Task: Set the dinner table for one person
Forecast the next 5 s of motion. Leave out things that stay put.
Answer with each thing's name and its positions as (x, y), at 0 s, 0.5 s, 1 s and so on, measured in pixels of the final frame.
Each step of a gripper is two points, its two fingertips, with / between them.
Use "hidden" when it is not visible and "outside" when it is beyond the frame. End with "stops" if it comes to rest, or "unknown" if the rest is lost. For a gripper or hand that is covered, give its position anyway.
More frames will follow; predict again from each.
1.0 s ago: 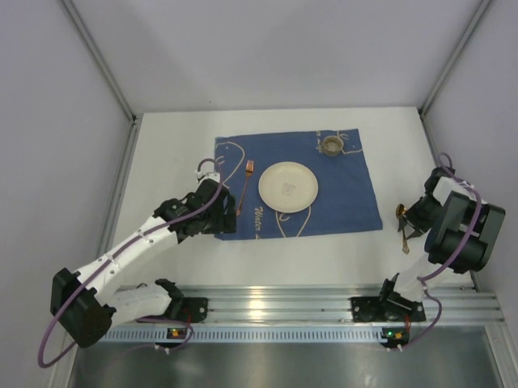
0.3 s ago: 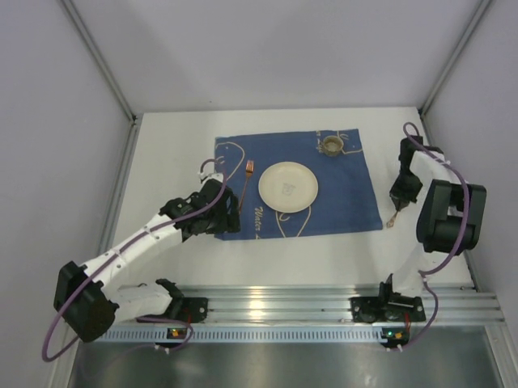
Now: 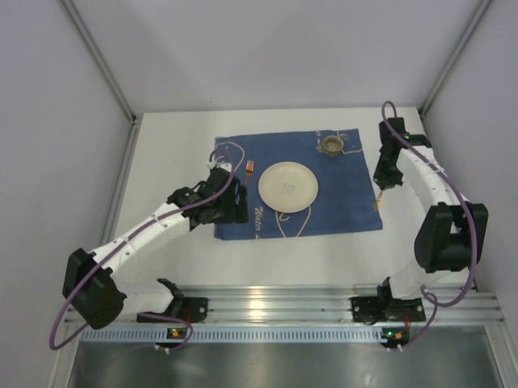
gold spoon: (383, 188) (353, 183) (329, 178) stops
robot's left gripper: (221, 218)/(246, 217) (218, 204)/(244, 203) (207, 204)/(234, 202) (164, 191)/(193, 184) (159, 203)/(184, 196) (166, 197)/(191, 192) (166, 192)/(191, 188) stops
robot's right gripper: (383, 188)/(384, 188) (334, 188)/(334, 188) (325, 179)/(339, 179) (330, 168)/(359, 170) (327, 192)/(353, 189) (326, 196)/(352, 190) (335, 188)/(364, 184) (368, 212)/(398, 212) (357, 188)/(384, 186) (363, 181)/(391, 182) unknown

